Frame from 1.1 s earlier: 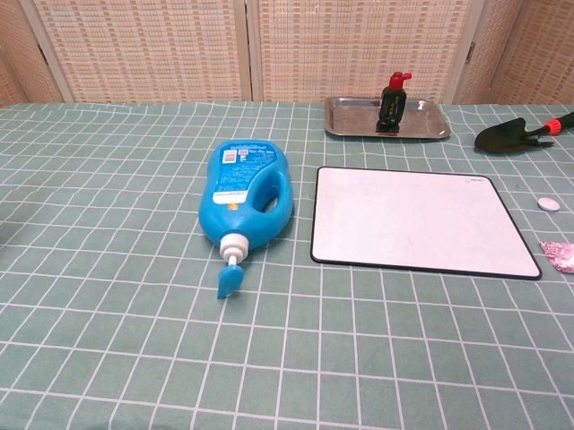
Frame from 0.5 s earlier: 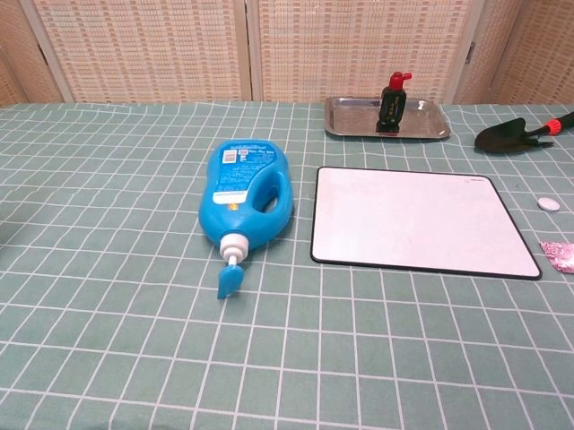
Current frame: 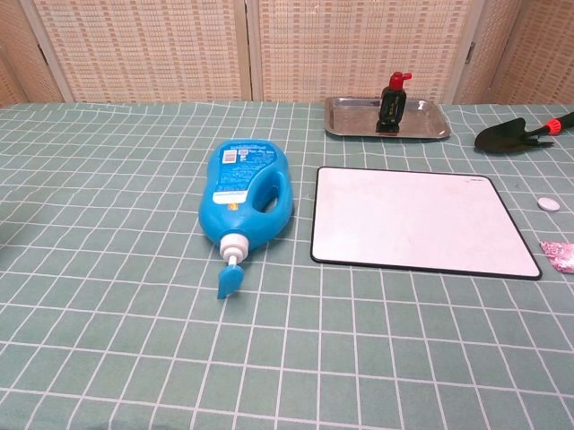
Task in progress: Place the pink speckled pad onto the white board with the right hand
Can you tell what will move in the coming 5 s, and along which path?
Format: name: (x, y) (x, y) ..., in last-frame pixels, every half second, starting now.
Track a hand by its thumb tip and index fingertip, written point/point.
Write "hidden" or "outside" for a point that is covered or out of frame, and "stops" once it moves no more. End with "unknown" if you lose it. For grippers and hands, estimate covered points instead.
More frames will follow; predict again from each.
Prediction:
pink speckled pad: (570, 258) (570, 258) (570, 258) (570, 258) (570, 258) (570, 258) (569, 256) (537, 240) (461, 209) (413, 207) (417, 218)
right robot hand: outside outside (572, 262)/(571, 229) (572, 266)/(570, 233) (572, 270)/(569, 236) (572, 272)/(569, 241) (572, 270)/(570, 240) (546, 255)/(538, 224) (477, 222)/(460, 194) (428, 219)/(413, 194) (457, 210)/(435, 169)

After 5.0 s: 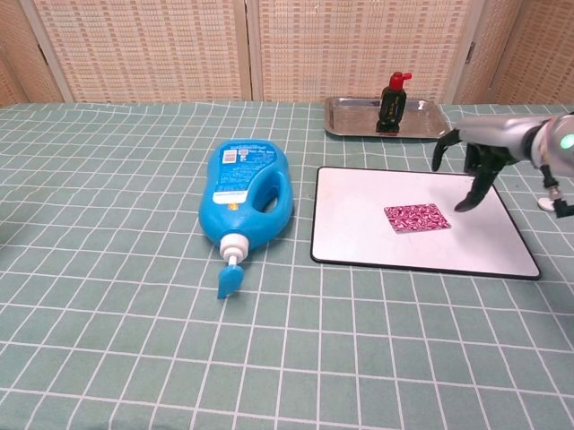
white round magnet: (548, 204) (548, 204) (548, 204) (548, 204) (548, 204) (548, 203) (547, 202) (503, 192) (434, 197) (432, 205) (429, 213)
right robot hand: (457, 210)/(435, 169) (572, 200)/(565, 173) (555, 212)/(551, 192) (555, 205)/(551, 189) (554, 207)/(549, 191) (550, 210)/(545, 194) (547, 210)/(543, 195) (502, 199)/(496, 185) (437, 207)/(427, 189) (433, 214)/(424, 197) (434, 219)/(422, 198)

